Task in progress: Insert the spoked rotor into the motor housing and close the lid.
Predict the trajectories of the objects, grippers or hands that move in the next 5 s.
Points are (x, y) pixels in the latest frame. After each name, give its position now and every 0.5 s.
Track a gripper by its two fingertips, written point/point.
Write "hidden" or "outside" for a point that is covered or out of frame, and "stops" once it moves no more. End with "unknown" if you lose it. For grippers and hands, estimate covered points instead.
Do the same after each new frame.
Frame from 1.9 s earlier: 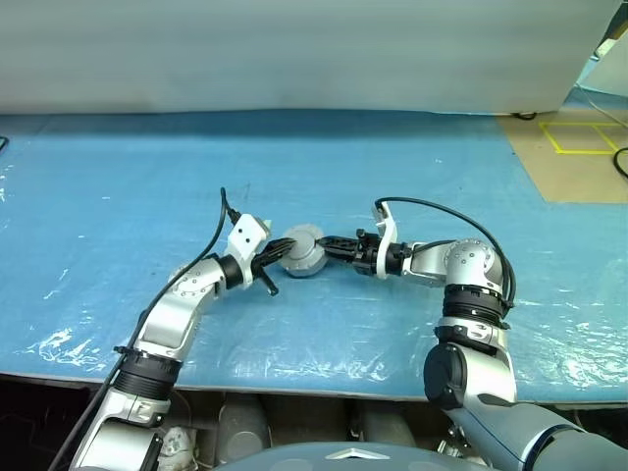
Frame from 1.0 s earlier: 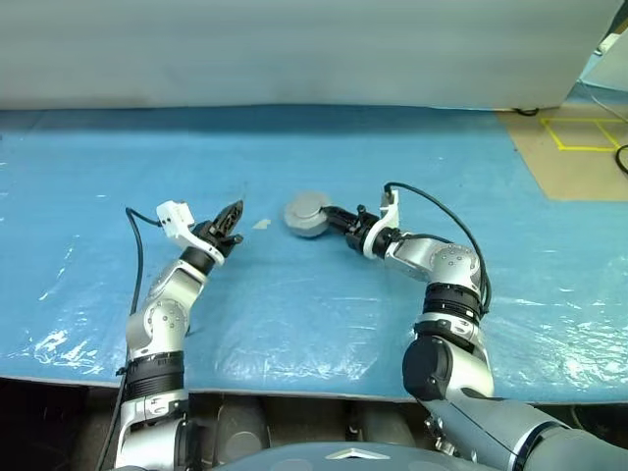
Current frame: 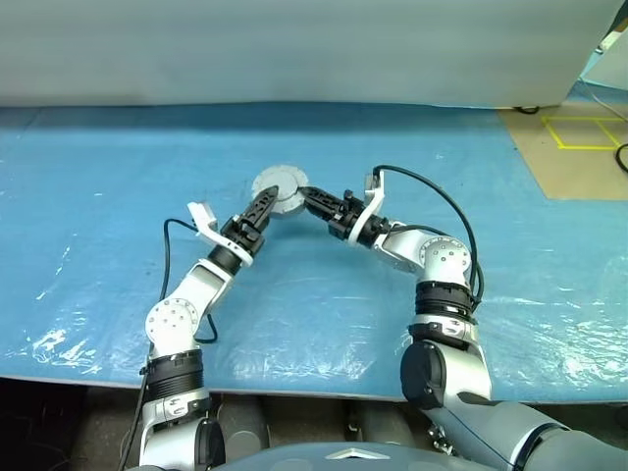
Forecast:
grey round motor housing with lid: (281, 190) (274, 197) (276, 191) (231, 197) (211, 210) (196, 218) (197, 218) (192, 219) stops
left gripper: (275, 202)/(278, 185) (278, 201)/(281, 186) (278, 195)/(281, 180) (231, 197)/(232, 184) (212, 206)/(213, 193) (188, 204)/(196, 190) (142, 162)/(182, 158) (235, 189)/(267, 208) (270, 201)/(299, 231) (272, 184)/(301, 211) (278, 195)/(302, 217)
right gripper: (298, 188)/(300, 200) (292, 196)/(295, 208) (297, 187)/(299, 200) (300, 162)/(307, 184) (293, 171)/(301, 188) (290, 181)/(300, 191) (300, 183)/(326, 173) (317, 203)/(340, 181) (339, 238)/(355, 206) (339, 237)/(356, 205) (339, 226)/(357, 195)

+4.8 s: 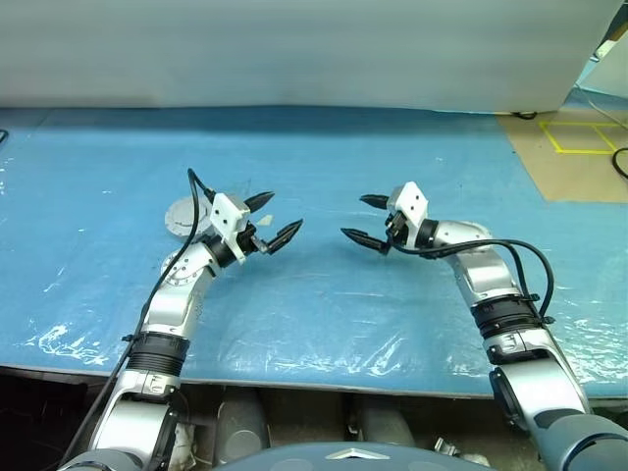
left gripper: (275, 192)/(303, 219) (284, 199)/(300, 215) (290, 206)/(297, 212) (291, 213)/(294, 215) (291, 215)/(297, 221) (289, 210)/(307, 229) (286, 205)/(313, 235) (286, 203)/(314, 233) (284, 206)/(311, 236) (280, 211)/(307, 241) (277, 212)/(304, 243)
right gripper: (341, 229)/(359, 198) (336, 223)/(355, 190) (335, 225)/(354, 192) (330, 230)/(348, 197) (326, 232)/(343, 199) (328, 234)/(344, 201) (327, 233)/(344, 199) (327, 232)/(344, 199) (326, 233)/(343, 200) stops

